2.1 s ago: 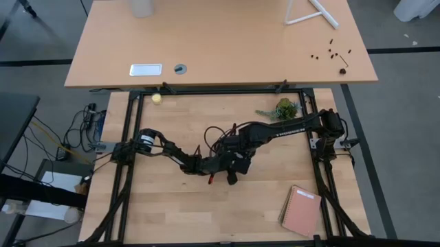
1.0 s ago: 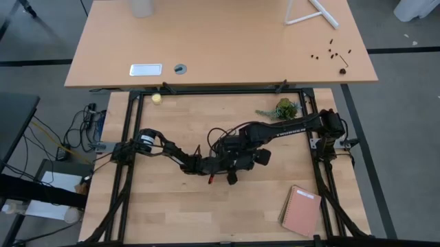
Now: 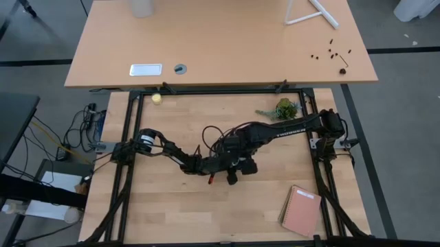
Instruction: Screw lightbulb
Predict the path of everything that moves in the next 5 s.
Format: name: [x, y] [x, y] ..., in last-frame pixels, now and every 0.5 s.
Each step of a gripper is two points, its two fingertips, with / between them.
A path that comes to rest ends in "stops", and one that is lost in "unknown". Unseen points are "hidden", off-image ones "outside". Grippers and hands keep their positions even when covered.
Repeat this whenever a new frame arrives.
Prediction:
robot's right gripper: [244, 164]/[241, 152] [238, 159]/[245, 150] [236, 157]/[244, 146] [243, 150]/[248, 134] [258, 155]/[264, 140] [254, 165]/[255, 150] [250, 164]/[249, 149] [245, 169]/[243, 154] [250, 179]/[247, 164] [249, 167]/[250, 153] [248, 171]/[247, 156]

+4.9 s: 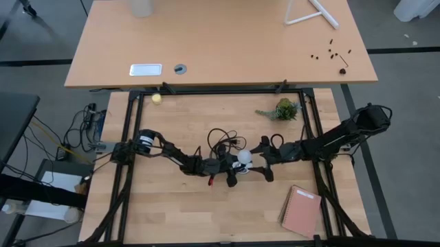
robot's right gripper: [247, 168]/[247, 153] [252, 179]/[250, 164] [247, 165]/[247, 151] [248, 174]/[246, 159] [247, 166]/[248, 151] [249, 178]/[247, 163] [247, 166]/[247, 152] [247, 173]/[245, 158] [249, 172]/[249, 157] [248, 175]/[246, 160] [253, 174]/[253, 159]

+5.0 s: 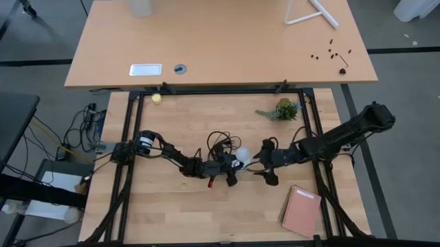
robot's right gripper: [253, 174]/[253, 159] [250, 164]/[247, 148] [245, 168]/[238, 152] [244, 167]/[238, 154] [243, 166]/[239, 155] [240, 164]/[240, 152] [235, 161]/[240, 152] [236, 162]/[239, 148] [237, 161]/[238, 144] [245, 155]/[247, 140] [247, 156]/[249, 141]

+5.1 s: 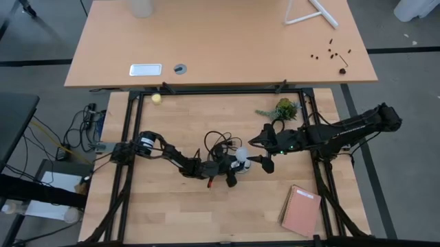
robot's right gripper: [247, 158]/[249, 142] [247, 158]/[248, 142] [247, 157]/[248, 142] [250, 162]/[252, 147] [252, 167]/[253, 153] [254, 168]/[254, 154] [254, 169]/[254, 155] [255, 170]/[255, 156] [256, 171]/[256, 158] [257, 174]/[257, 160] [258, 175]/[257, 160]

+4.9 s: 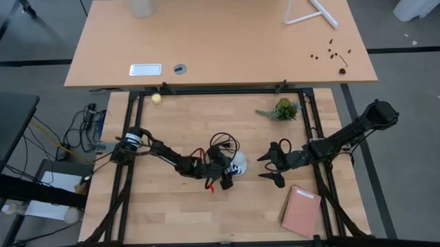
robot's right gripper: [258, 175]/[257, 160] [258, 174]/[257, 160] [258, 175]/[257, 160] [255, 172]/[253, 156] [256, 170]/[255, 155] [257, 165]/[254, 149] [251, 168]/[246, 151] [245, 169]/[238, 153] [241, 171]/[233, 157] [239, 167]/[234, 156] [236, 165]/[236, 153]

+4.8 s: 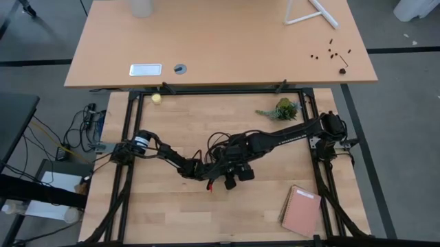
robot's left gripper: [239, 159]/[242, 167] [239, 159]/[242, 167] [238, 159]/[242, 167] [239, 160]/[242, 167] [238, 160]/[242, 167] [238, 159]/[242, 168] [238, 157]/[243, 167] [234, 157]/[238, 169] [225, 154]/[229, 166] [219, 154]/[223, 166] [220, 162]/[222, 174]
robot's right gripper: [238, 166]/[236, 154] [233, 164]/[236, 153] [232, 164]/[236, 152] [229, 170]/[231, 153] [243, 163]/[245, 145] [249, 170]/[251, 154] [251, 175]/[251, 159] [250, 176]/[249, 160] [252, 171]/[252, 155] stops

